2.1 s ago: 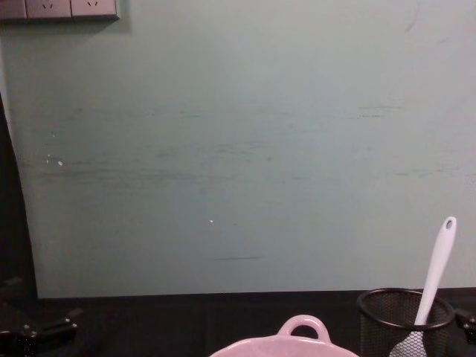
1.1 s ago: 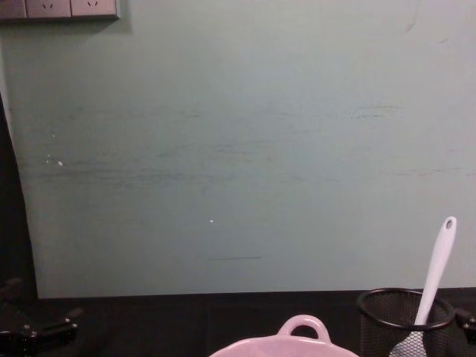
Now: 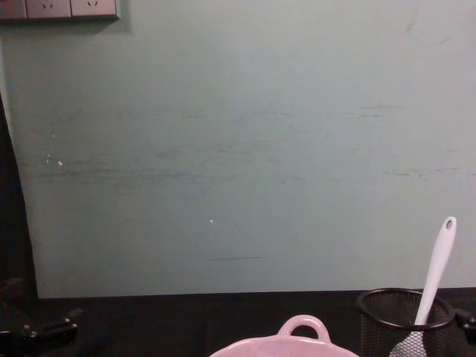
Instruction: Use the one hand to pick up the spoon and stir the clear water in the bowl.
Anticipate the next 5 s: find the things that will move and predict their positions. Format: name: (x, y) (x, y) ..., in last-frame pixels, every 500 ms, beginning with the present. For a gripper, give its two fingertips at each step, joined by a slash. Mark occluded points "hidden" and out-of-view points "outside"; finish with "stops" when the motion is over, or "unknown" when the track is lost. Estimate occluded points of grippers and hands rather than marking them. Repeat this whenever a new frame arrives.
white silicone spatula: (422, 317) (422, 317) (422, 317) (422, 317) (422, 317) (422, 317) (422, 317) (422, 317) (422, 317) (419, 313) (417, 255)
robot's right gripper: (463, 317)/outside (463, 317)/outside (463, 317)/outside outside outside (455, 250)/outside (428, 225)/(454, 255) (423, 219)/(445, 252) (430, 228)/(444, 247) (440, 232)/(444, 237) (430, 181)/(436, 181)

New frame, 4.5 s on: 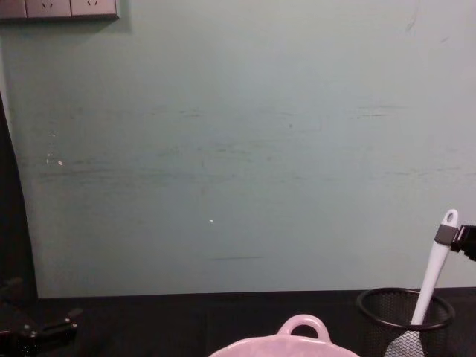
white silicone spatula: (419, 313) (417, 255) (415, 196) (414, 186) (415, 187) (415, 187) (415, 187) (396, 188) (350, 218) (281, 291) (260, 314)
robot's right gripper: (440, 232)/(444, 237) (430, 181)/(436, 181) (416, 111)/(421, 110) (416, 108)/(421, 107) (416, 109)/(421, 108) (416, 109)/(421, 108) (416, 109)/(421, 108) (416, 109)/(421, 108) (339, 125)/(345, 124) (282, 207)/(288, 204) (251, 239)/(256, 237)

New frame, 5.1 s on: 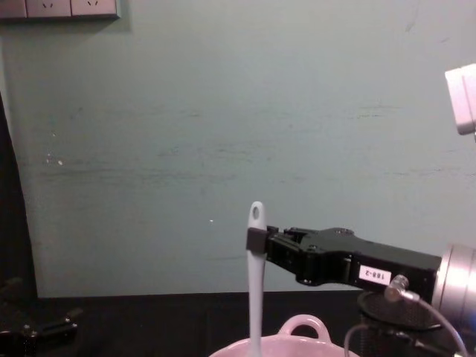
white silicone spatula: (256, 319) (260, 322) (264, 326) (279, 311) (297, 292) (284, 309) (246, 327) (267, 304) (303, 307) (275, 336) (280, 331)
robot's right gripper: (252, 237)/(258, 234) (302, 217)/(307, 215) (272, 235)/(277, 232) (246, 230)/(252, 228) (295, 213)/(301, 211) (289, 230)/(295, 227) (243, 234)/(249, 231) (265, 220)/(271, 218) (302, 226)/(308, 223) (254, 244)/(260, 240) (252, 230)/(258, 228)

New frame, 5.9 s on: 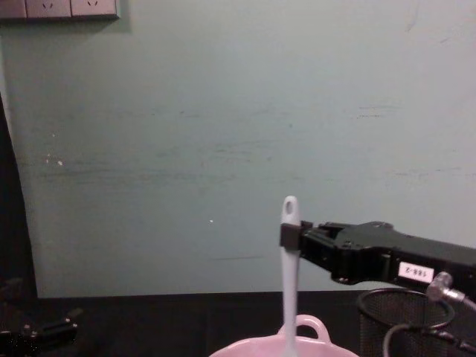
white silicone spatula: (290, 322) (258, 320) (281, 302) (305, 305) (270, 325) (267, 319) (301, 299) (285, 303) (257, 313) (259, 312) (306, 293)
robot's right gripper: (286, 233)/(292, 230) (239, 235)/(246, 232) (271, 223)/(277, 220) (314, 221)/(319, 218) (262, 241)/(268, 238) (236, 232)/(243, 229) (292, 222)/(298, 219) (304, 225)/(310, 223) (240, 238)/(247, 235) (259, 224)/(265, 221) (304, 215)/(310, 213)

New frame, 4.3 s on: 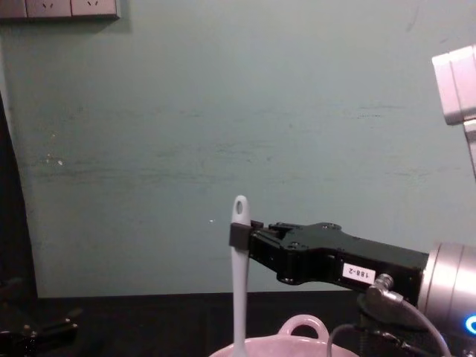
white silicone spatula: (239, 319) (287, 300) (272, 305) (260, 281) (291, 284) (289, 260) (325, 188) (384, 162) (401, 218) (394, 272) (403, 297)
robot's right gripper: (235, 232)/(241, 229) (301, 212)/(307, 210) (269, 233)/(275, 230) (263, 193)/(270, 191) (303, 198)/(309, 196) (301, 174)/(307, 173) (336, 92)/(342, 92) (400, 75)/(407, 75) (403, 141)/(409, 140) (393, 192)/(398, 192) (409, 216)/(413, 218)

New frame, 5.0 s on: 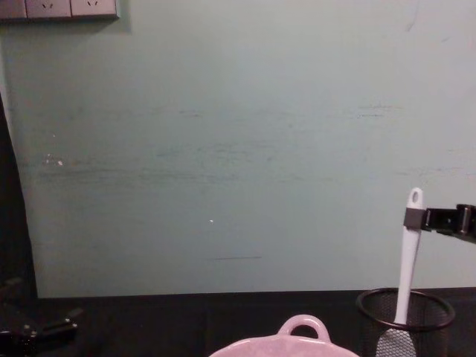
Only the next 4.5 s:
white silicone spatula: (403, 297) (416, 311) (426, 316) stops
robot's right gripper: (409, 216)/(413, 218) (422, 236)/(436, 244) (426, 259)/(457, 275) outside outside (468, 318)/outside stops

